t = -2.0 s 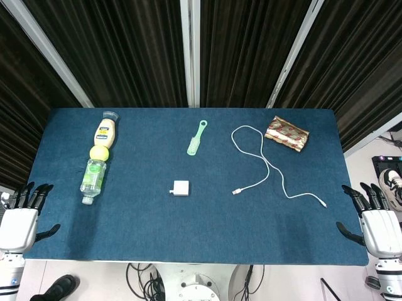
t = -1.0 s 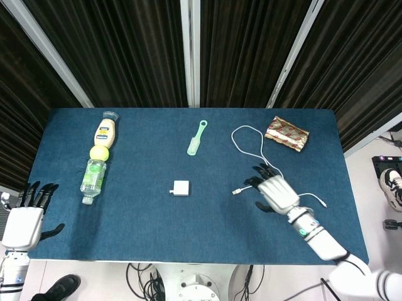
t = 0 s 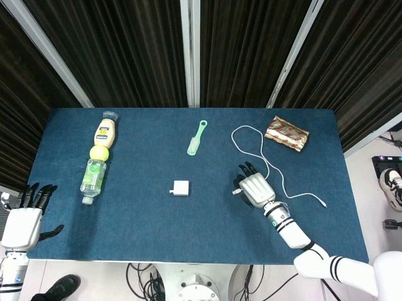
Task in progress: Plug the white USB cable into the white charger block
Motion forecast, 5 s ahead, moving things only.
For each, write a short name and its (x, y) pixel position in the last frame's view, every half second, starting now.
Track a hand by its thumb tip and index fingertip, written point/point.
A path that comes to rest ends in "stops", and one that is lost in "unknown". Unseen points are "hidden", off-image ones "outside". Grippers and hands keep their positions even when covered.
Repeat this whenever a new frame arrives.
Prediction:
white USB cable: (267, 164) (267, 164) (267, 164) (267, 164) (268, 164) (271, 163) (275, 162) (277, 162) stops
left robot hand: (63, 225)/(57, 186) (62, 225)/(56, 186) (61, 226)/(54, 187) (66, 224)/(62, 185) (90, 218)/(96, 181) (134, 210)/(148, 178) (167, 202)/(180, 176) (174, 201)/(186, 177) (178, 200)/(189, 177) (177, 200)/(189, 177) (178, 197)/(188, 174)
right robot hand: (241, 194)/(236, 186) (240, 194)/(236, 187) (239, 195)/(236, 188) (240, 195)/(238, 189) (244, 193)/(242, 187) (255, 184)/(253, 178) (267, 179)/(265, 174) (271, 180)/(270, 174) (274, 181)/(273, 175) stops

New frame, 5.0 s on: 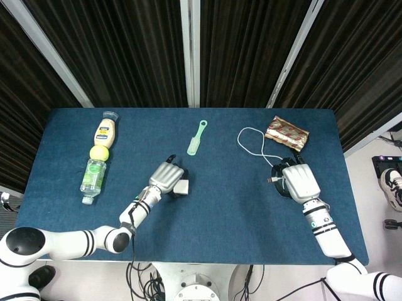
white charger block: (180, 187) (181, 183) (187, 179) (191, 177) (195, 177) (197, 176) stops
white USB cable: (278, 164) (267, 162) (260, 161) stops
left robot hand: (178, 197)/(188, 174) (179, 193)/(186, 170) (184, 190)/(190, 166) (188, 187)/(193, 163) (192, 187)/(196, 164) (194, 187)/(199, 163) stops
right robot hand: (275, 182)/(273, 176) (238, 182)/(236, 175) (210, 180)/(208, 174) (210, 178)/(208, 172) (210, 177)/(208, 170) (210, 176)/(207, 170) (210, 177)/(207, 170) (209, 177)/(207, 171) (209, 177)/(207, 170) (212, 177)/(210, 170) (213, 178)/(211, 171)

